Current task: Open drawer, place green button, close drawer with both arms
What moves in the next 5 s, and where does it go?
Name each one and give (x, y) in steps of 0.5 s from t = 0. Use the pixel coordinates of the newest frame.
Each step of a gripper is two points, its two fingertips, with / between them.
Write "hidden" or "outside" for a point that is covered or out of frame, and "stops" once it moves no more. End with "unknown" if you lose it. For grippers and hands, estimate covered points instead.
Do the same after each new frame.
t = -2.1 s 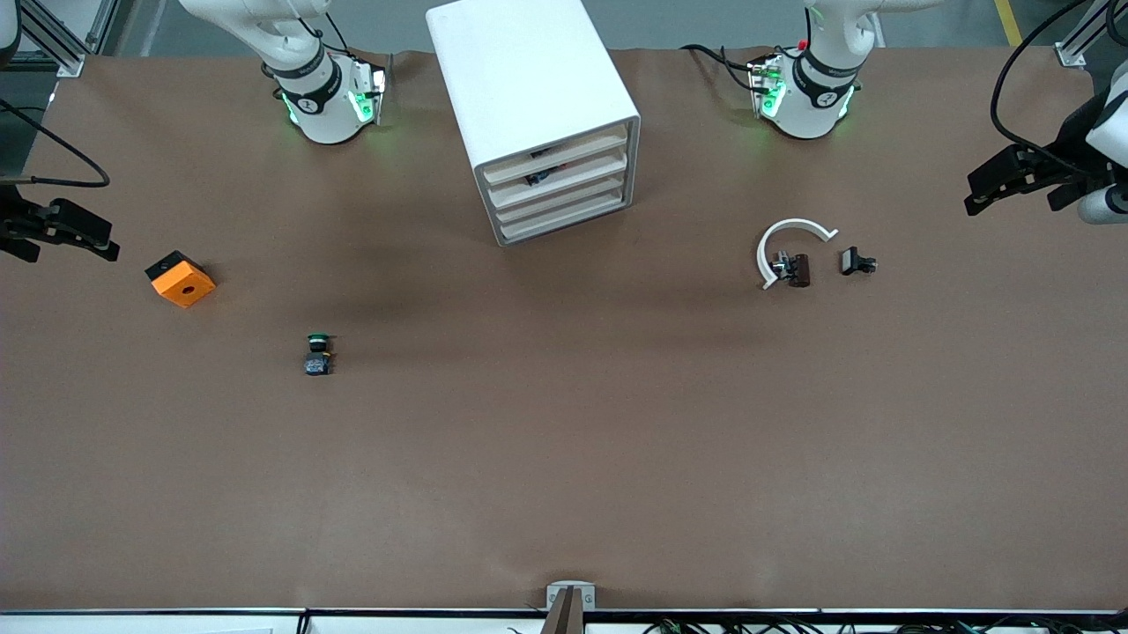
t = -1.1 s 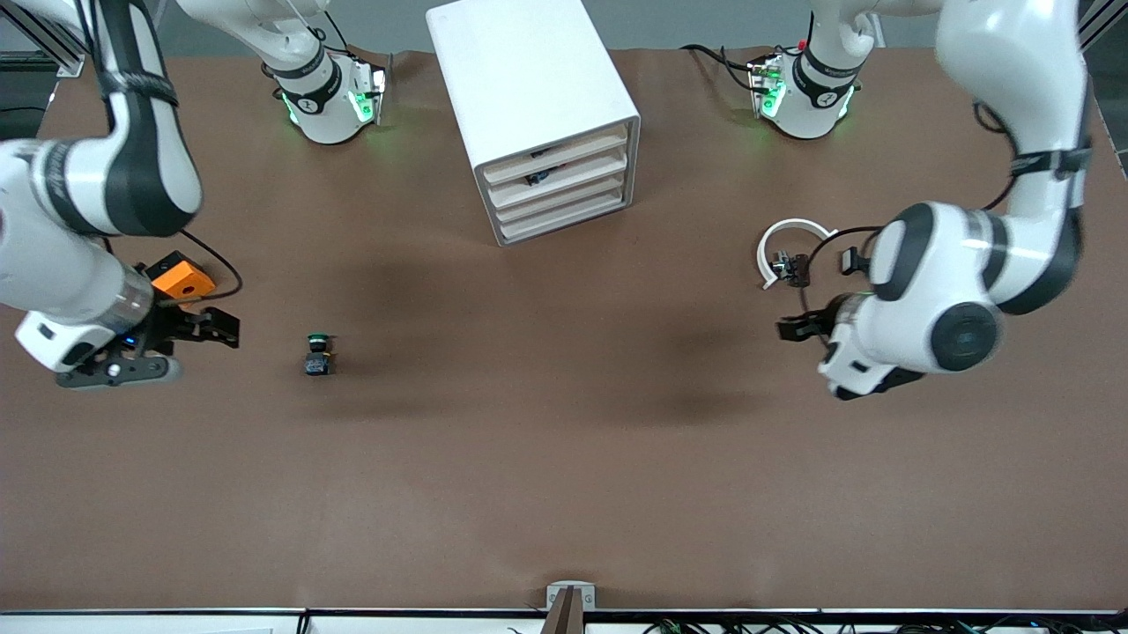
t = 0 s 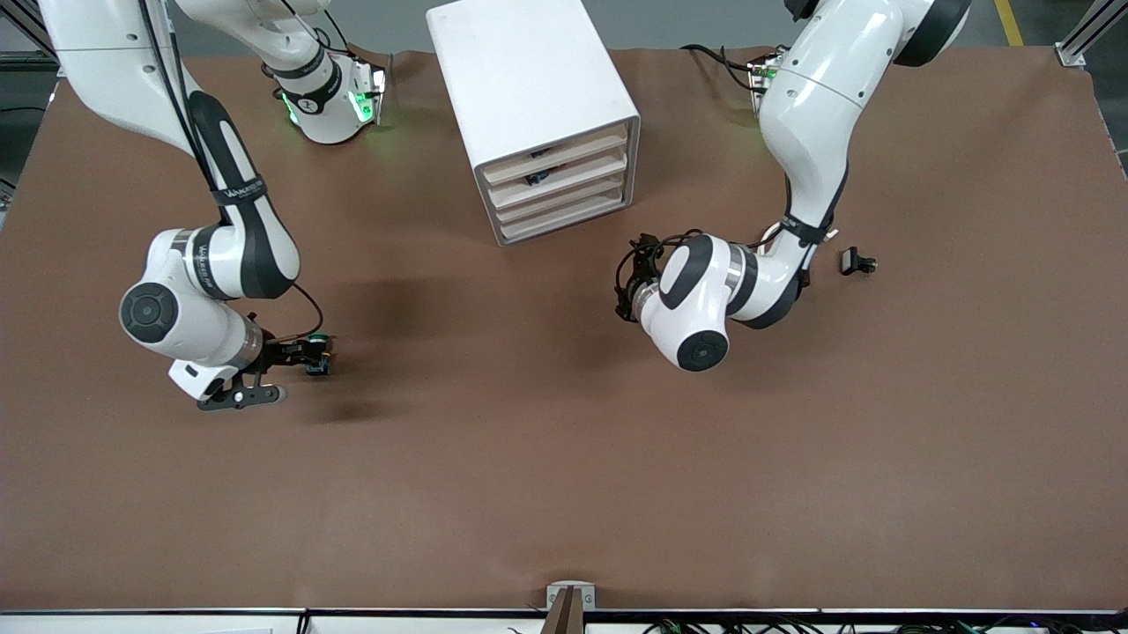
green push button: (319, 354) (319, 354) (319, 354) (318, 354) (314, 357) (339, 339) (383, 309) (464, 267) (530, 245) (554, 242) (562, 241)
white drawer: (553, 185) (553, 185) (553, 185) (554, 187) (559, 197) (567, 213) (571, 223) stops
robot's left gripper: (619, 286)/(632, 243) (597, 253)/(598, 214) (578, 230)/(577, 201) (565, 199)/(564, 185) (573, 207)/(572, 202) (590, 253)/(589, 247) (595, 302)/(592, 267) (673, 370)/(669, 322) (729, 383)/(736, 329) (774, 363)/(812, 319) (789, 344)/(837, 310)
robot's right gripper: (266, 369)/(314, 362) (285, 365)/(330, 360) (294, 366)/(338, 364) (296, 365)/(335, 363) (304, 368)/(323, 367) (290, 380)/(311, 379) (332, 330)/(354, 335) (458, 265)/(477, 277) (512, 242)/(526, 258) (544, 239)/(556, 255) (547, 238)/(558, 254)

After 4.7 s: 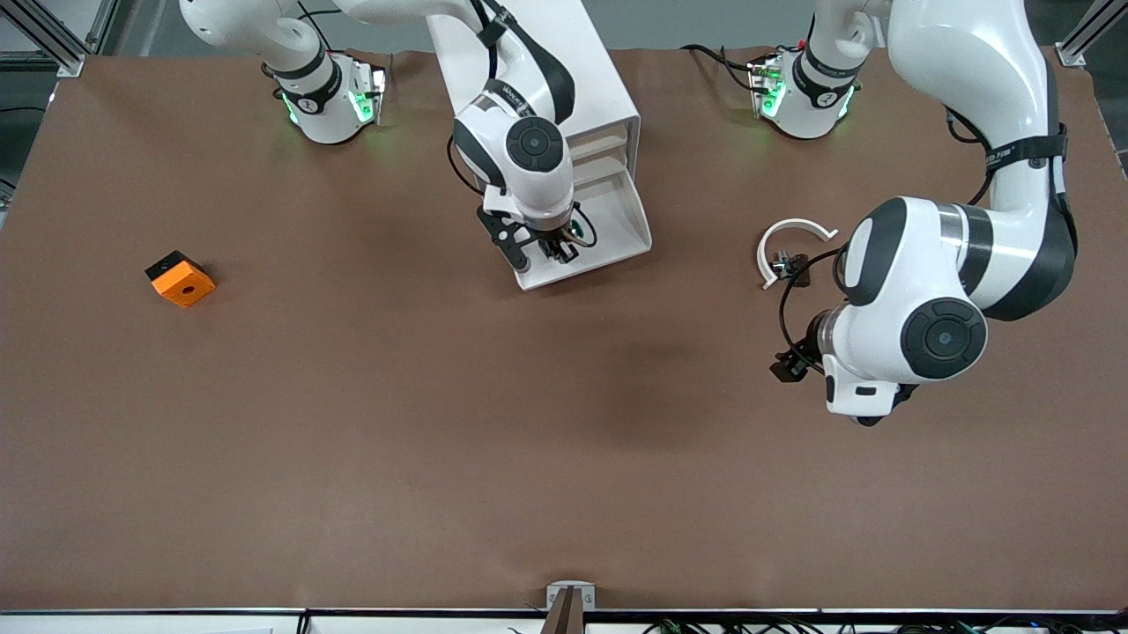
white drawer: (573, 227) (573, 227) (573, 227) (572, 226) (566, 213) (560, 200) (555, 188) stops
robot's left gripper: (782, 358)/(825, 319) (789, 345)/(840, 315) (748, 346)/(797, 324) (678, 349)/(725, 333) (615, 313)/(659, 299) (581, 268)/(624, 256) (558, 233)/(601, 221) (547, 214)/(588, 202) (570, 267)/(611, 248) (725, 365)/(772, 337) (886, 364)/(944, 342)
robot's right gripper: (547, 237)/(559, 253) (547, 237)/(559, 254) (547, 226)/(574, 261) (493, 234)/(522, 281) (305, 216)/(359, 250) (169, 233)/(236, 248) (82, 249)/(151, 253) (82, 245)/(148, 248) (76, 233)/(144, 235) (70, 231)/(140, 232) (65, 230)/(136, 231)

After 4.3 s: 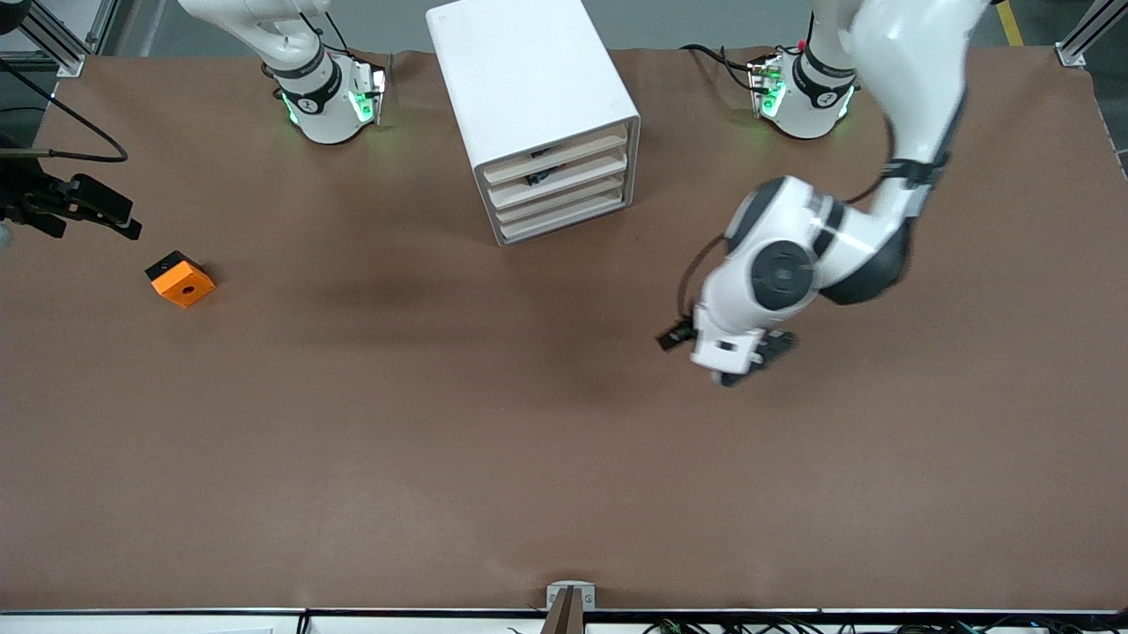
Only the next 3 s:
robot's left gripper: (674, 340)/(718, 313) (825, 378)/(879, 352) (925, 299)/(993, 280) (934, 254)/(1009, 240) (966, 191)/(1045, 180) (960, 176)/(1035, 166) (963, 196)/(1037, 186)

